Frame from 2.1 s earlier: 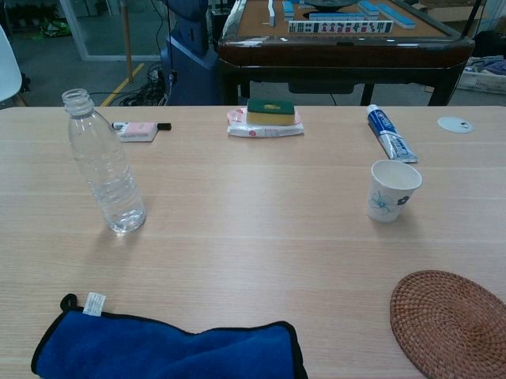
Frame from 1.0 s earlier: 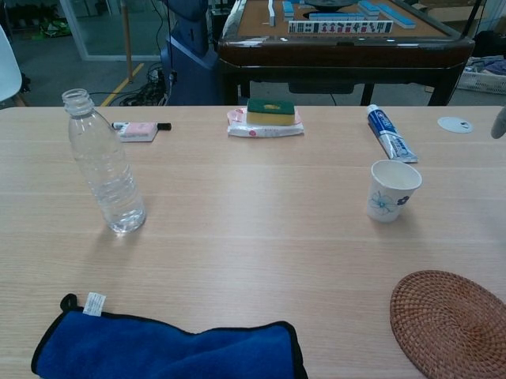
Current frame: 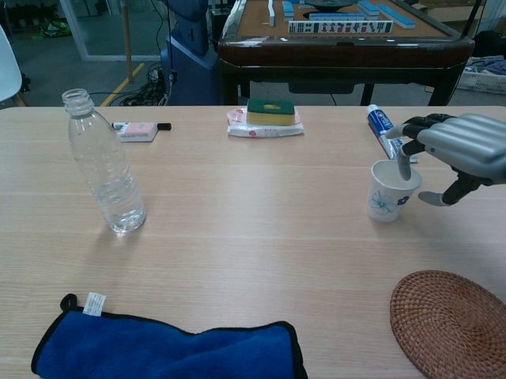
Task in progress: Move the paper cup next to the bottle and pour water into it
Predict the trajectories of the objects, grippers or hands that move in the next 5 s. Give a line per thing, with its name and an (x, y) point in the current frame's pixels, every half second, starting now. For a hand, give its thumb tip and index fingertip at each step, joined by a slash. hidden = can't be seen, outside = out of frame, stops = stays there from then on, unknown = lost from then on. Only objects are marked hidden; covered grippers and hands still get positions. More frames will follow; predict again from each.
white floral paper cup: (393, 190) (389, 186) (362, 182) (307, 185) (261, 191) (226, 195) (216, 193) (203, 190) stops
right robot hand: (420, 195)/(406, 178) (408, 196)/(404, 186) (377, 193)/(375, 186) (322, 195)/(319, 188) (275, 201)/(272, 193) (240, 207)/(237, 200) (243, 217)/(217, 189) (254, 204)/(222, 169) (332, 180)/(297, 140) (472, 187)/(442, 143) (504, 201)/(504, 156)

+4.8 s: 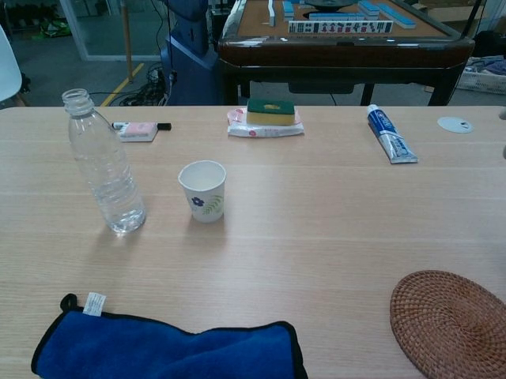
clear plastic bottle: (104, 164) (104, 164) (104, 164) (104, 164) (104, 164) (110, 164) (113, 164) (113, 163) (116, 157) (121, 151) (124, 153)
left robot hand: outside outside (30, 211)/(48, 136) (70, 207)/(81, 139) (101, 206)/(107, 144) (121, 203)/(121, 147) (131, 198)/(125, 151) (134, 196)/(126, 159) (136, 191)/(127, 156) (134, 188)/(127, 148) (129, 188)/(128, 145)

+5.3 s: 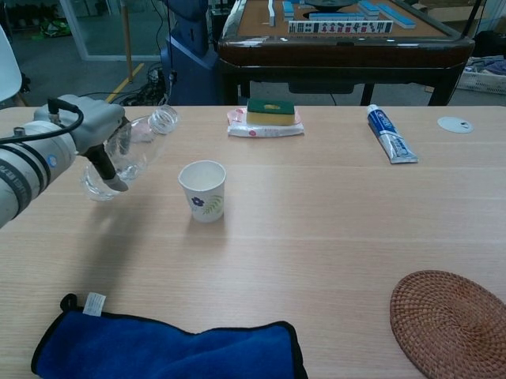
clear plastic bottle: (126, 155) (106, 160) (96, 164) (104, 166) (109, 166) (106, 162) (100, 156) (101, 150) (99, 147) (100, 151) (107, 161)
left robot hand: (126, 189)/(129, 144) (99, 191)/(107, 146) (81, 193)/(97, 147) (84, 196)/(103, 150) (88, 196)/(109, 150) (87, 190)/(111, 147) (84, 183)/(112, 141) (85, 177)/(114, 137) (84, 175)/(113, 135) (85, 179)/(114, 138) (89, 189)/(116, 146)

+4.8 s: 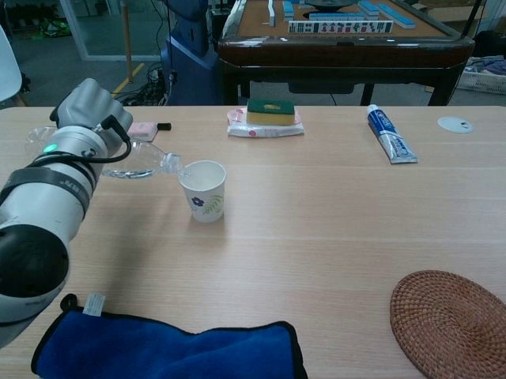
clear plastic bottle: (101, 154) (115, 172) (120, 168) (123, 157) (97, 145) (99, 138) (100, 137) (88, 146) stops
left robot hand: (86, 182)/(115, 141) (94, 201)/(118, 155) (100, 197)/(119, 151) (111, 188)/(117, 143) (104, 179)/(96, 144) (112, 172)/(96, 145) (119, 169)/(101, 146) (111, 174)/(91, 156) (112, 174)/(93, 156) (114, 175)/(95, 156) (113, 177)/(95, 152)

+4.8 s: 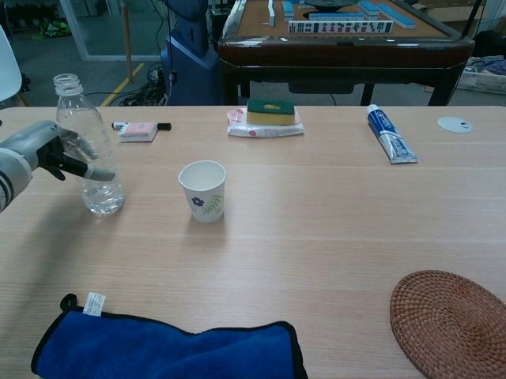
clear plastic bottle: (89, 148) (89, 148) (90, 150) (91, 152) (91, 152) (90, 156) stops
left robot hand: (114, 176)/(96, 156) (113, 179)/(94, 147) (112, 181)/(91, 139) (111, 184)/(89, 135) (109, 186)/(89, 136) (106, 191)/(88, 138) (104, 195)/(89, 144) (103, 205)/(91, 147) (74, 208)/(73, 144) (37, 212)/(43, 136) outside

